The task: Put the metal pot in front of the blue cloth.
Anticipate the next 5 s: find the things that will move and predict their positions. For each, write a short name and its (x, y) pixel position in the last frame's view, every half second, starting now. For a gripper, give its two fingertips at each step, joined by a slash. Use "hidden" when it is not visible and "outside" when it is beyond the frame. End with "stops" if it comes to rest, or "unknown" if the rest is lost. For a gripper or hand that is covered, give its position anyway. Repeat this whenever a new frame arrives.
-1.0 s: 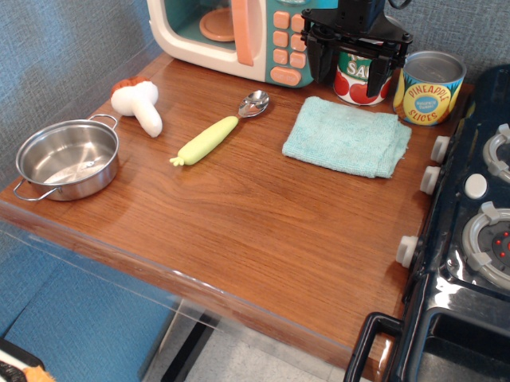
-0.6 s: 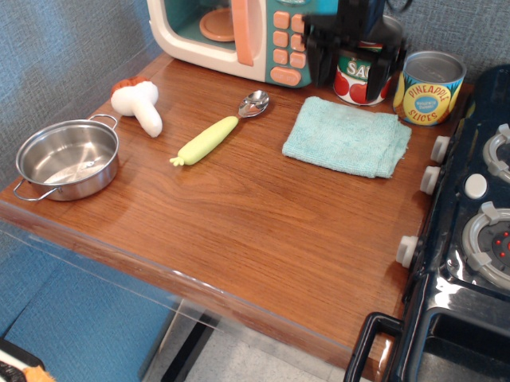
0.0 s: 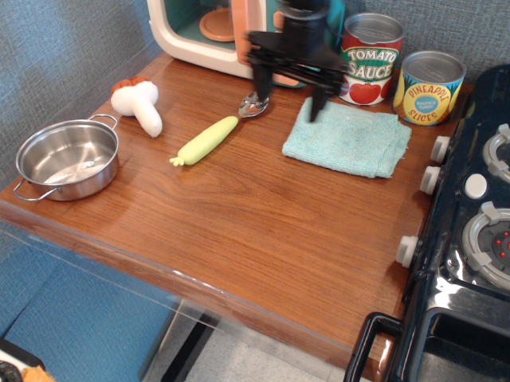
metal pot: (68, 159) (68, 159) (68, 159) (68, 159) (68, 159) (67, 161) (63, 169) (130, 155) (242, 157) (262, 185) (280, 206)
black robot gripper: (262, 100)/(313, 120) (177, 118)/(229, 134) (138, 137)/(188, 151) (108, 155)/(159, 169) (86, 174)/(136, 187) (101, 175)/(137, 189) (104, 183)/(115, 189) (173, 176)/(184, 182) (280, 186)/(291, 193) (300, 213)/(312, 220) (318, 236)/(331, 243)

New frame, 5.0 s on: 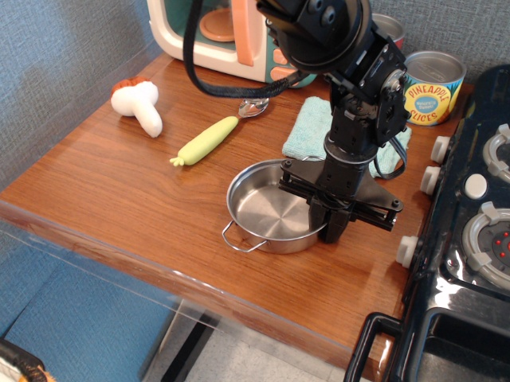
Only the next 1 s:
metal pot: (280, 206) (286, 214) (287, 216)
black robot gripper: (318, 236)/(331, 243) (312, 226)/(358, 237) (301, 195)/(372, 212)

